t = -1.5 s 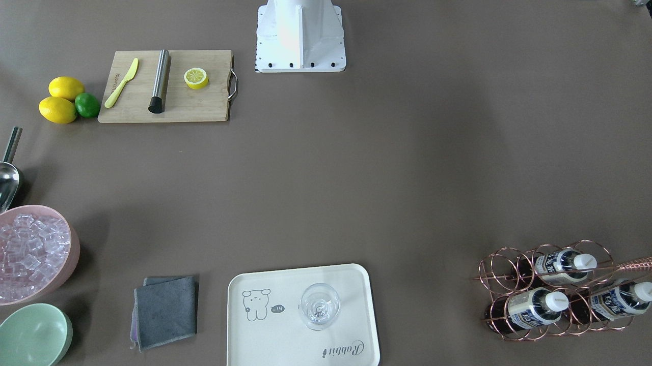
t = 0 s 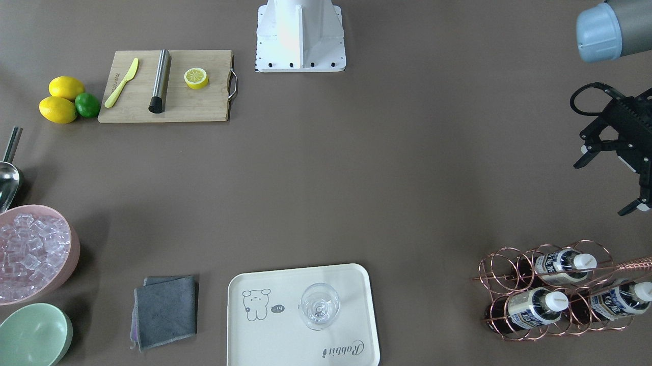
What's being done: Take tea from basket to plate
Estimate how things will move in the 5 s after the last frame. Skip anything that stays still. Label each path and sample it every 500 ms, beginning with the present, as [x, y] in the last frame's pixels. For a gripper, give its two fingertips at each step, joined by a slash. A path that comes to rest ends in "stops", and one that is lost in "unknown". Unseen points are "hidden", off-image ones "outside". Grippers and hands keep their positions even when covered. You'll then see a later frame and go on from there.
copper wire basket: [556, 291] [556, 291] [556, 291] [556, 291] [556, 291] [555, 284] [549, 243] [526, 207] [462, 180] [398, 154] [339, 136]
tea bottle with white cap: [527, 310] [527, 310] [527, 310] [527, 310] [527, 310] [525, 304] [517, 269] [493, 236] [429, 208] [365, 181] [306, 159]
tea bottle with white cap: [554, 268] [554, 268] [554, 268] [554, 268] [554, 268] [553, 262] [547, 221] [525, 185] [461, 160] [396, 135] [339, 118]
tea bottle with white cap: [610, 303] [610, 303] [610, 303] [610, 303] [610, 303] [610, 297] [606, 263] [585, 230] [516, 201] [448, 172] [385, 152]
right gripper: [577, 166]/[620, 213] [606, 186]/[637, 233] [633, 208]/[651, 253] [639, 237]/[651, 281] [635, 252]/[651, 289] [631, 252]/[651, 282] [634, 202]/[649, 226] [612, 157]/[622, 177] [526, 126]/[533, 145] [440, 95]/[445, 112] [362, 70]/[365, 86]

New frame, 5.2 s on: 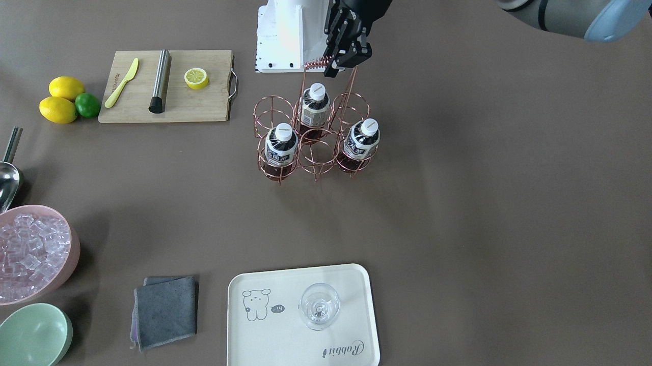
copper wire basket: [313, 130] [307, 128] [302, 126] stops
tea bottle with white cap: [279, 150] [273, 149] [268, 147] [264, 145] [264, 145] [264, 145] [264, 145] [264, 145] [262, 145] [253, 144] [244, 144]
tea bottle with white cap: [314, 112] [307, 110] [299, 107] stops
tea bottle with white cap: [358, 145] [351, 141] [345, 137] [340, 134] stops
left gripper: outside outside outside [54, 155]/[51, 144] [139, 142]/[140, 131] [224, 129]/[230, 119] [256, 126]/[265, 118] [256, 130]/[270, 122] [254, 131]/[270, 125] [242, 124]/[258, 119] [229, 118]/[245, 113]
right gripper: [327, 61]/[330, 75] [315, 61]/[318, 75] [303, 61]/[305, 74] [295, 61]/[297, 74] stops

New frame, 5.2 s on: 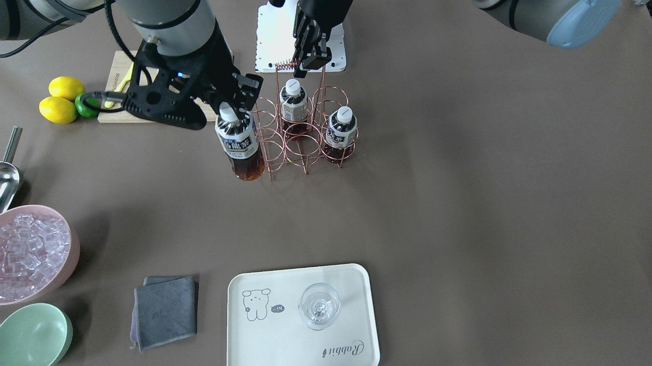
copper wire basket: [298, 124] [309, 125] [320, 126] [351, 135] [424, 161] [497, 186] [550, 215] [570, 252] [583, 281] [586, 301] [584, 301]
tea bottle with white cap: [239, 143] [243, 205] [247, 268] [250, 311] [252, 313] stops
tea bottle with white cap: [294, 106] [307, 106] [319, 107] [351, 115] [423, 140] [496, 164] [551, 192] [577, 226] [593, 256] [598, 277] [595, 278]
tea bottle with white cap: [340, 134] [354, 138] [368, 141] [402, 151] [480, 174] [558, 197] [612, 227] [625, 268] [632, 303] [634, 326] [633, 327]
left gripper: [223, 115]/[239, 110] [229, 190]/[245, 181] [234, 264]/[251, 253] [239, 315]/[256, 297] [241, 315]/[262, 281] [243, 315]/[267, 264] [200, 285]/[228, 237] [76, 201]/[109, 190] [12, 158]/[48, 166] outside outside
right gripper: [297, 63]/[300, 76] [324, 58]/[326, 72] [351, 53]/[352, 69] [395, 58]/[397, 75] [478, 86]/[482, 104] [561, 113]/[568, 132] [614, 130]/[622, 150] outside outside outside outside

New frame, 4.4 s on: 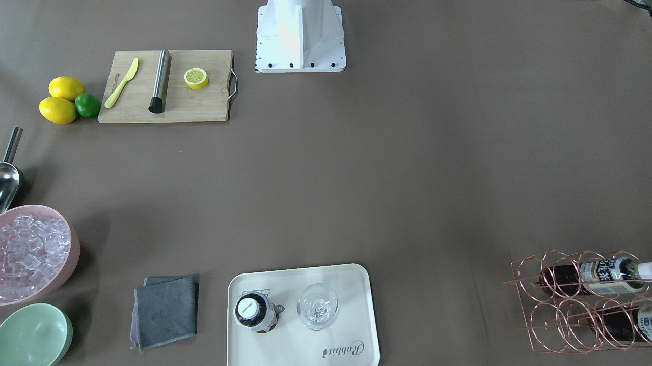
copper wire basket: [587, 301] [584, 301] [581, 302] [576, 301] [571, 302] stops
tea bottle with white cap: [598, 277] [596, 277] [593, 278] [585, 278] [576, 275] [568, 272] stops
tea bottle with white cap: [634, 325] [633, 327] [632, 328] [626, 326] [621, 323] [616, 320] stops

